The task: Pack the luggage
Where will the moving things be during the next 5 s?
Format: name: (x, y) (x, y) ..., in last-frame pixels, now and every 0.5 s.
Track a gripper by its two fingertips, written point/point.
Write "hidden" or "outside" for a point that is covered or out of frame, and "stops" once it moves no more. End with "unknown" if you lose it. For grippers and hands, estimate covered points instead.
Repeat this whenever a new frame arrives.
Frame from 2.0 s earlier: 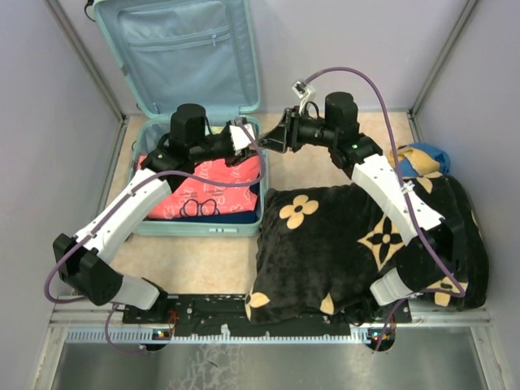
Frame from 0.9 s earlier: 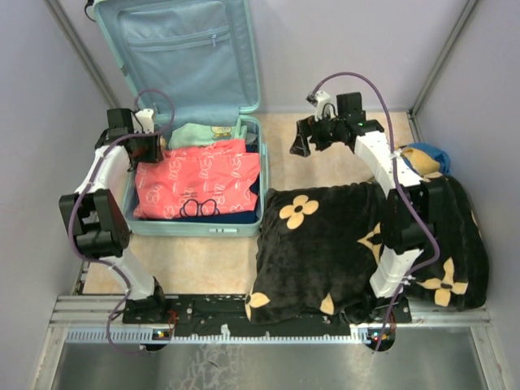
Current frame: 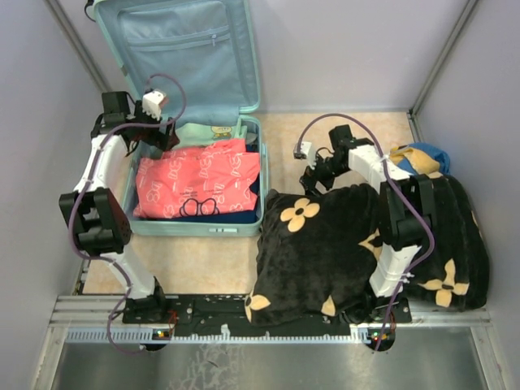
black blanket with tan flowers: (363, 249) (364, 250) (365, 251) (365, 252) (365, 253) (365, 255) (365, 255) (364, 254) (364, 252) (367, 225) (383, 170)
robot's left gripper: (160, 128)/(180, 140) (238, 137)/(242, 158) (243, 143)/(246, 164) (236, 138)/(243, 157) (235, 140)/(241, 159) (231, 137)/(236, 160) (239, 136)/(242, 161) (229, 145)/(234, 170) (221, 153)/(228, 179) (219, 152)/(226, 179) (214, 151)/(223, 177)
robot's right gripper: (305, 202)/(312, 183) (311, 210)/(317, 186) (313, 194)/(326, 176) (347, 154)/(369, 146) (311, 195)/(321, 178) (315, 219)/(319, 194) (314, 207)/(320, 183) (306, 206)/(308, 179) (300, 227)/(299, 218) (321, 191)/(321, 191) (401, 92)/(401, 92)

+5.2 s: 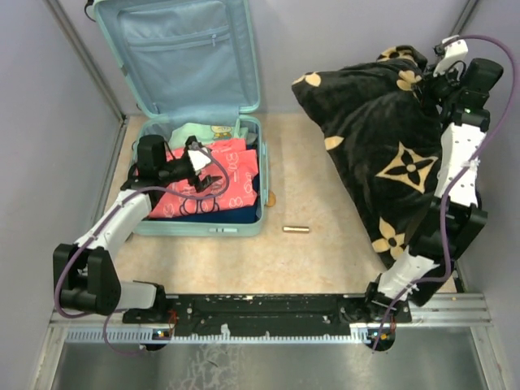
black blanket with tan flowers: (395, 151) (384, 167) stops
orange makeup sponge: (271, 199) (271, 199) (271, 199) (271, 199) (271, 199) (271, 199) (271, 200) (287, 170) (277, 136) (266, 140) (263, 140)
robot's left gripper: (212, 151)/(222, 176) (207, 143)/(220, 167) (203, 142)/(217, 166) (199, 144)/(212, 170) (199, 144)/(212, 170) (199, 143)/(211, 169) (199, 141)/(211, 168) (203, 140)/(216, 166) (236, 124)/(248, 153) (256, 130)/(266, 154) (263, 140)/(264, 141)
robot's right gripper: (415, 86)/(415, 86) (418, 101)/(448, 96) (330, 125)/(346, 107) (291, 196)/(297, 178) (271, 205)/(276, 188) (266, 196)/(269, 185) (269, 198)/(269, 196) (285, 170)/(285, 170) (277, 129)/(277, 129) (264, 136)/(264, 136) (264, 137)/(264, 137)

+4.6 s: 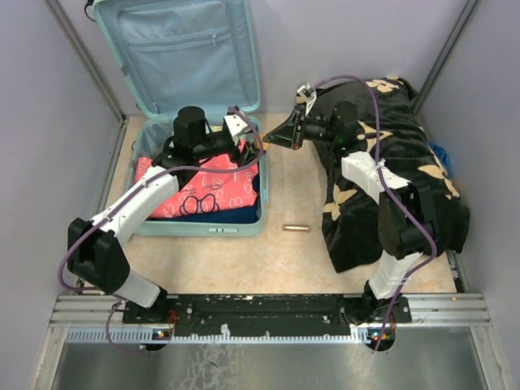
orange makeup sponge: (264, 142) (262, 139) (210, 129) (167, 137) (162, 140) (162, 140) (162, 140) (162, 140) (162, 140) (162, 140) hidden
gold lipstick tube: (297, 227) (297, 227) (297, 227) (297, 227) (297, 227) (297, 227) (297, 227) (297, 226) (297, 196) (292, 134) (282, 94)
robot's left gripper: (257, 130)/(267, 151) (264, 141)/(264, 141) (212, 132)/(212, 132) (160, 139)/(162, 140) (145, 133)/(169, 140) (148, 113)/(173, 122) (152, 118)/(176, 125) (155, 123)/(178, 131) (155, 119)/(179, 129) (154, 81)/(179, 94) (229, 85)/(241, 101)
robot's right gripper: (263, 139)/(263, 139) (264, 138)/(265, 137) (284, 145)/(292, 131) (299, 173)/(312, 153) (305, 193)/(316, 173) (302, 220)/(305, 201) (302, 229)/(302, 214) (299, 232)/(299, 224) (299, 211)/(299, 207) (295, 143)/(296, 140) (283, 96)/(285, 94)

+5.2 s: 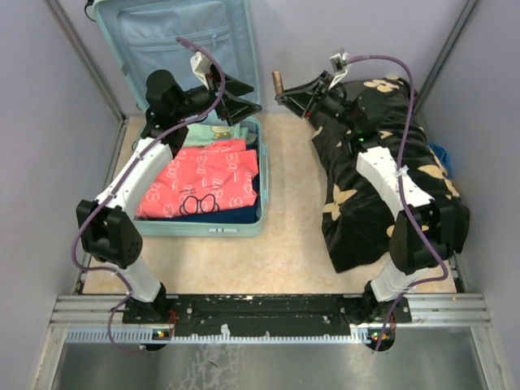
gold lipstick tube: (279, 86) (259, 100) (255, 102) (187, 109) hidden hidden hidden hidden hidden hidden hidden
robot's left gripper: (252, 87)/(260, 104) (261, 84)/(266, 98) (264, 99)/(265, 102) (190, 101)/(194, 103) (163, 135)/(168, 136) (150, 130)/(172, 133) (114, 118)/(137, 119) (112, 85)/(129, 87) (123, 66)/(127, 66) (121, 77)/(121, 77) (115, 92)/(125, 96)
robot's right gripper: (276, 97)/(277, 95) (258, 112)/(259, 109) (253, 114)/(255, 111) (266, 131)/(279, 115) (274, 140)/(291, 125) (273, 148)/(289, 138) (258, 149)/(272, 144) (255, 150)/(266, 147) (256, 150)/(267, 146) (244, 96)/(265, 83) (244, 42)/(270, 25)

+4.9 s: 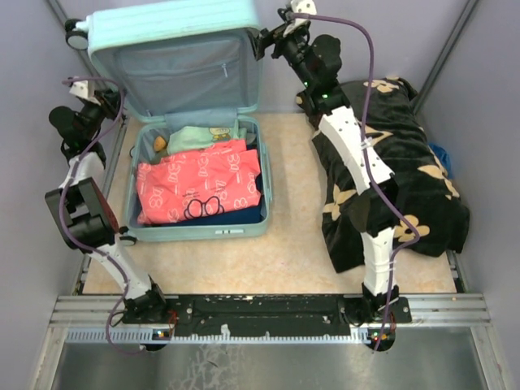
mint hard-shell suitcase: (188, 121) (186, 138) (189, 162) (189, 168) (189, 168) (189, 168) (194, 162) (201, 142) stops
coral patterned garment: (199, 184) (199, 184) (199, 184) (199, 184) (199, 184) (199, 184) hidden (203, 156) stops
robot's left gripper: (118, 87)/(124, 89) (101, 121)/(127, 132) (95, 190)/(125, 200) (100, 197)/(125, 214) (67, 160)/(92, 158) (92, 186)/(111, 188) (116, 203)/(132, 210) (179, 201)/(189, 216) (143, 148)/(160, 160) (95, 113)/(120, 110) (105, 114)/(124, 115)
robot's right gripper: (244, 30)/(273, 12) (246, 99)/(266, 80) (260, 153)/(276, 131) (287, 194)/(294, 170) (277, 219)/(280, 205) (262, 231)/(265, 224) (266, 215)/(270, 211) (279, 139)/(284, 137) (295, 150)/(301, 148) (286, 178)/(292, 175) (287, 184)/(293, 181)

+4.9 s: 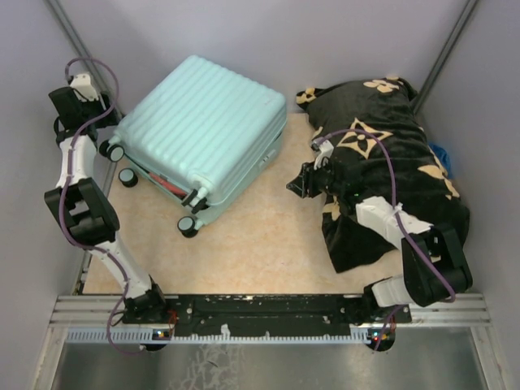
mint hard-shell suitcase: (201, 140) (201, 140) (201, 140) (209, 146) (234, 151) (231, 151) (234, 154) (235, 154) (235, 154) (235, 154) (234, 143)
coral patterned garment: (203, 156) (203, 156) (203, 156) (212, 164) (243, 168) (246, 165) hidden hidden hidden hidden (250, 151)
robot's left gripper: (97, 114)/(119, 112) (121, 122)/(139, 126) (90, 119)/(111, 114) (110, 135)/(126, 135) (161, 165)/(174, 173) (175, 184)/(189, 195) (179, 192)/(193, 206) (158, 178)/(171, 188) (156, 183)/(170, 190) (172, 188)/(184, 192) (167, 157)/(178, 158)
robot's right gripper: (288, 185)/(294, 182) (279, 168)/(286, 165) (281, 172)/(287, 170) (290, 174)/(296, 172) (296, 154)/(302, 152) (280, 130)/(286, 128) (292, 121)/(312, 113) (323, 111)/(347, 100) (321, 171)/(341, 158) (310, 177)/(319, 170) (303, 151)/(312, 145)

